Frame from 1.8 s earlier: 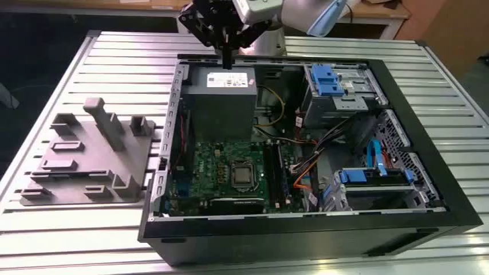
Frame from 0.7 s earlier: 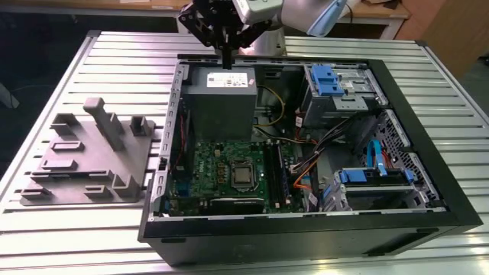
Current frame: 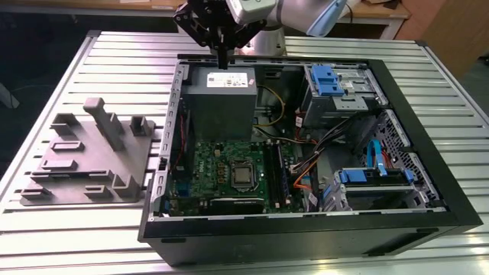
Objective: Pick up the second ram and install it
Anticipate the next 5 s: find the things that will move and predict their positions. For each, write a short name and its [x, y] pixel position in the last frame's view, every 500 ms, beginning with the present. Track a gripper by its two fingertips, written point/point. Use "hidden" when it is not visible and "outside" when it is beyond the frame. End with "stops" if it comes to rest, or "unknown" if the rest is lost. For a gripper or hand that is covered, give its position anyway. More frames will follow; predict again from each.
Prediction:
gripper: [228, 71]/[228, 71] [223, 71]/[223, 71] [218, 71]/[218, 71] [212, 71]/[212, 71] [206, 71]/[206, 71] [199, 71]/[199, 71] [192, 71]/[192, 71] [185, 71]/[185, 71] [178, 71]/[178, 71] [169, 71]/[169, 71] [159, 72]/[159, 72]

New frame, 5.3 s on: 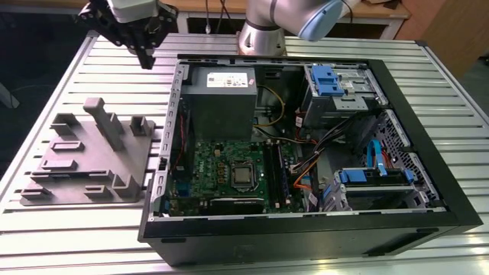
gripper: [152, 72]/[152, 72] [142, 72]/[142, 72] [131, 72]/[131, 72] [121, 72]/[121, 72] [110, 73]/[110, 73] [98, 73]/[98, 73] [88, 74]/[88, 74] [80, 75]/[80, 75] [75, 77]/[75, 77] [69, 80]/[69, 80] [65, 85]/[65, 85]

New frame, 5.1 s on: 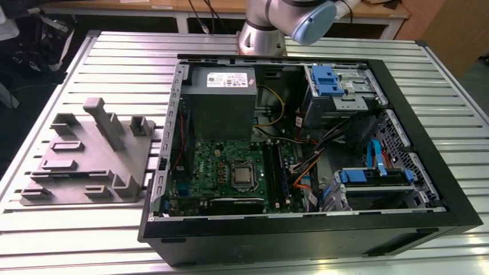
gripper: [65, 86]/[65, 86] [64, 94]/[64, 94] [63, 103]/[63, 103] [62, 110]/[62, 110] [61, 117]/[61, 117] [59, 122]/[59, 122] [57, 128]/[57, 128] [55, 133]/[55, 133] [53, 138]/[53, 138] [52, 143]/[52, 143] [52, 147]/[52, 147]

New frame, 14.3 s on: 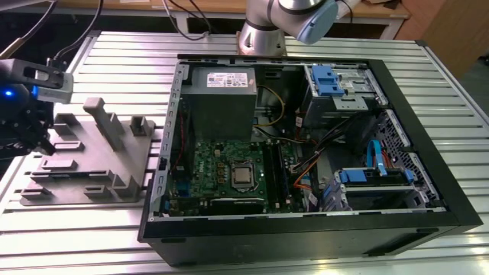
gripper: [55, 158]/[55, 158] [56, 160]/[56, 160] [57, 161]/[57, 161] [57, 162]/[57, 162] [58, 164]/[58, 164] [57, 167]/[57, 167] [59, 171]/[59, 171] [61, 174]/[61, 174] stops

